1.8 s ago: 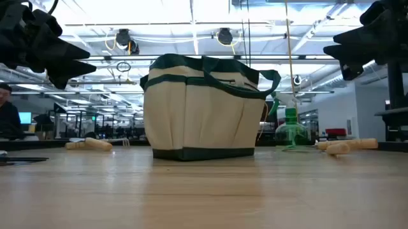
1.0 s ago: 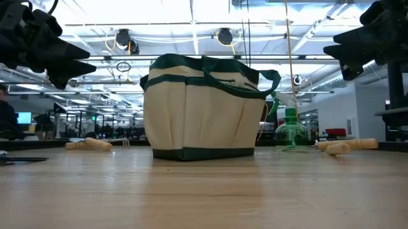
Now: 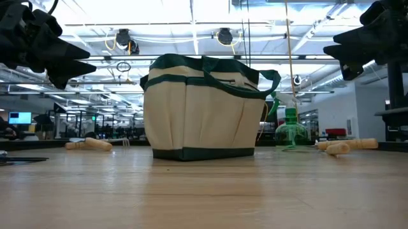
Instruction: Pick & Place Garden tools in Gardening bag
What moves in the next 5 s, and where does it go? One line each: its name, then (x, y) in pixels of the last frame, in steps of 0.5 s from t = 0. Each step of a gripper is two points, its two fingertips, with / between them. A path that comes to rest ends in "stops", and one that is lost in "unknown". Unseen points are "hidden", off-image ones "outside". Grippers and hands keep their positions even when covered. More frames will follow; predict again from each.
robot's left gripper: (96, 69)/(89, 56) (96, 69)/(89, 56) (96, 69)/(89, 56) (100, 59)/(97, 41) (96, 15)/outside (112, 21)/(116, 12) (116, 63)/(122, 57) (124, 80)/(122, 78) (130, 88)/(129, 88) (136, 84)/(137, 84) (161, 60)/(168, 55)
robot's right gripper: (333, 41)/(325, 51) (333, 41)/(325, 51) (333, 41)/(325, 51) (333, 40)/(325, 50) (318, 38)/(316, 47) (316, 41)/(315, 50) stops

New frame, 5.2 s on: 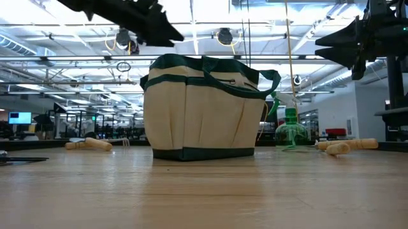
robot's left gripper: (175, 44)/(184, 38) (203, 54)/(212, 51) (213, 74)/(221, 73) (217, 96)/(223, 98) (220, 113)/(225, 117) (222, 112)/(223, 119) (222, 130)/(221, 138) (224, 131)/(221, 141) (220, 130)/(218, 141) (223, 127)/(222, 138) (224, 128)/(223, 140)

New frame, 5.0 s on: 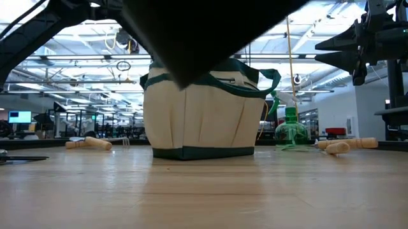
red and black gardening gloves: hidden hidden hidden (215, 69) (207, 43) (207, 29) (218, 38) hidden hidden hidden hidden
robot's left gripper: (224, 128)/(223, 140) (229, 128)/(226, 137) (219, 129)/(219, 130) (213, 78)/(215, 78) (197, 41)/(199, 40) (197, 18)/(199, 16) (210, 49)/(212, 47) (192, 66)/(194, 64) (195, 68)/(197, 67) (196, 98)/(199, 97) (193, 105)/(202, 102)

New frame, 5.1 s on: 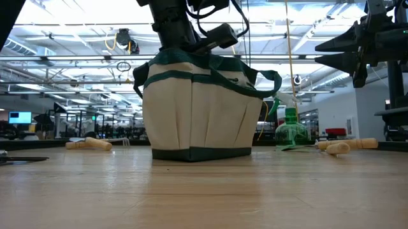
robot's left gripper: (192, 106)/(204, 101) (192, 104)/(219, 88) (200, 89)/(228, 66) (207, 41)/(227, 15) (192, 24)/(207, 3) (171, 37)/(181, 15) (134, 38)/(138, 16) (116, 34)/(116, 11) stops
robot's right gripper: (316, 51)/(316, 60) (316, 51)/(316, 60) (316, 45)/(315, 54) (317, 35)/(318, 40) (316, 29)/(318, 35) (303, 13)/(306, 19) (286, 26)/(292, 27) (279, 60)/(284, 61) (287, 85)/(288, 85) (293, 101)/(291, 98) (288, 101)/(286, 98)

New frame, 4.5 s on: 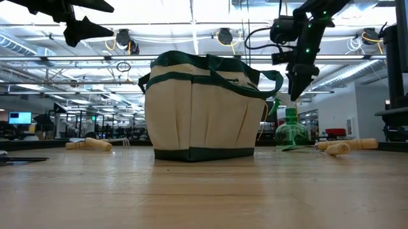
green spray bottle: (289, 123) (289, 122) (288, 122) (281, 113) (251, 69) (232, 35) (224, 35) (229, 51) (223, 74) (216, 85) (217, 87)
robot's right gripper: (293, 101)/(291, 98) (288, 101)/(286, 98) (287, 106)/(287, 104) (280, 98)/(280, 98) (258, 44)/(259, 45) outside/(246, 3) (235, 11)/(234, 14) (236, 25)/(235, 27) (231, 51)/(230, 53) (230, 69)/(227, 72) (234, 74)/(228, 77)

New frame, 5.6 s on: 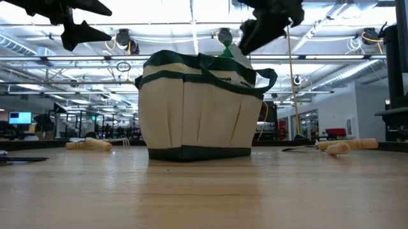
robot's right gripper: (243, 54)/(237, 57) (259, 40)/(254, 45) (298, 55)/(294, 62) (324, 63)/(323, 69) (344, 84)/(343, 87) (364, 115)/(361, 116) (362, 129)/(359, 130) (361, 136)/(359, 137) (367, 147)/(367, 146) (367, 154)/(367, 153) (367, 153)/(367, 153)

